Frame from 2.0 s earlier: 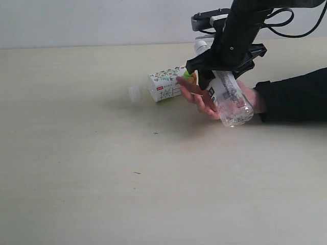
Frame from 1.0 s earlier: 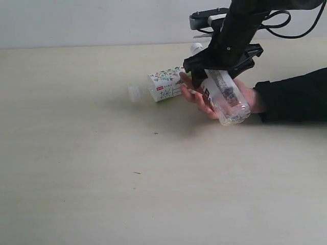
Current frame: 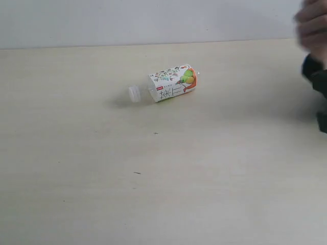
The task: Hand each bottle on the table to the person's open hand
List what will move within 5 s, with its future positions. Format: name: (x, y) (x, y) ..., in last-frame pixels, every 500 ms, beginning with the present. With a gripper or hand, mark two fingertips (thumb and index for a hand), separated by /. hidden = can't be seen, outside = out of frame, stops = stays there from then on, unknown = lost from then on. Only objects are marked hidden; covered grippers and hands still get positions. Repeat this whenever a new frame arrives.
person's hand: (307, 1)/(296, 18) outside outside outside outside outside outside (219, 50)/(184, 71) (217, 51)/(183, 72) (215, 53)/(179, 74) (213, 55)/(176, 77)
robot's right gripper: (312, 87)/(312, 87) outside outside outside outside outside outside outside outside outside (216, 13)/(235, 3)

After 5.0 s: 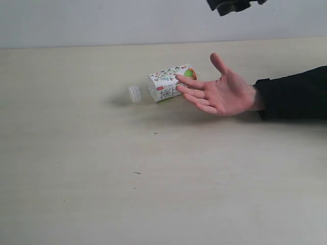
person's hand: (213, 55)/(176, 77) (214, 54)/(179, 79) (213, 54)/(177, 76) (213, 55)/(178, 76) (213, 55)/(179, 75) (213, 55)/(180, 74) (214, 54)/(182, 73) stops
robot's right gripper: (216, 13)/(235, 3) (161, 76)/(155, 43) (159, 90)/(148, 62) (160, 93)/(152, 64) (164, 92)/(156, 63) (164, 90)/(156, 61) (163, 86)/(156, 58) (165, 80)/(161, 54) (166, 89)/(161, 64) (164, 95)/(158, 71) (163, 99)/(158, 75)

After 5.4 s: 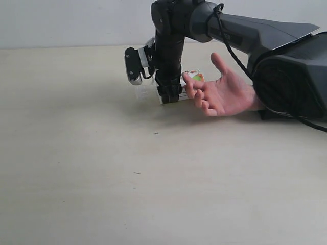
bottle with fruit label: (172, 87) (174, 78) (180, 56) (185, 46) (194, 39) (203, 34) (208, 30) (212, 34) (214, 36) (214, 32) (205, 25)
person's hand: (214, 54)/(183, 74) (214, 54)/(183, 75) (216, 54)/(183, 73) (223, 48)/(185, 71) (224, 51)/(185, 69) (223, 56)/(185, 68) (222, 60)/(184, 65) (223, 64)/(183, 62) (225, 66)/(182, 61) (224, 63)/(183, 62) (220, 57)/(182, 62)
robot's right gripper: (167, 101)/(163, 81) (167, 93)/(163, 72) (171, 71)/(169, 47) (176, 61)/(178, 37) (181, 46)/(188, 21) (189, 42)/(200, 18) (200, 40)/(213, 19) (202, 44)/(217, 23) (202, 44)/(219, 25) (202, 41)/(221, 23) (198, 20)/(222, 3)

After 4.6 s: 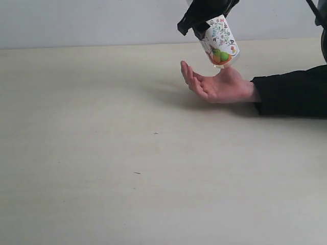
bottle with fruit label: (214, 31) (203, 23) (223, 28) (224, 47) (222, 71) (222, 75) (224, 78) (226, 74) (229, 59) (233, 43) (235, 34)
person's hand: (224, 62)/(183, 62) (219, 55)/(182, 62) (221, 63)/(181, 62) (223, 66)/(182, 63) (225, 66)/(181, 66) (227, 63)/(183, 71) (227, 62)/(184, 67) (227, 56)/(187, 59) (232, 40)/(195, 41) (237, 25)/(203, 23) (240, 15)/(207, 12)
robot's right gripper: (201, 37)/(221, 20) (195, 20)/(219, 5) (204, 31)/(231, 24) (203, 50)/(230, 47) (207, 68)/(233, 65) (208, 72)/(234, 70) (208, 76)/(234, 74) (205, 76)/(240, 71) (204, 69)/(240, 64) (212, 39)/(231, 37) (270, 34)/(271, 34)

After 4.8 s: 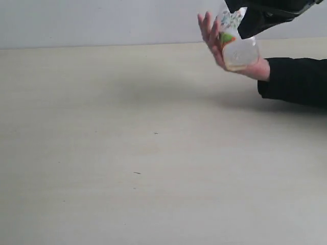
robot's right gripper: (241, 32)/(242, 32) (324, 86)/(325, 86) outside outside stops

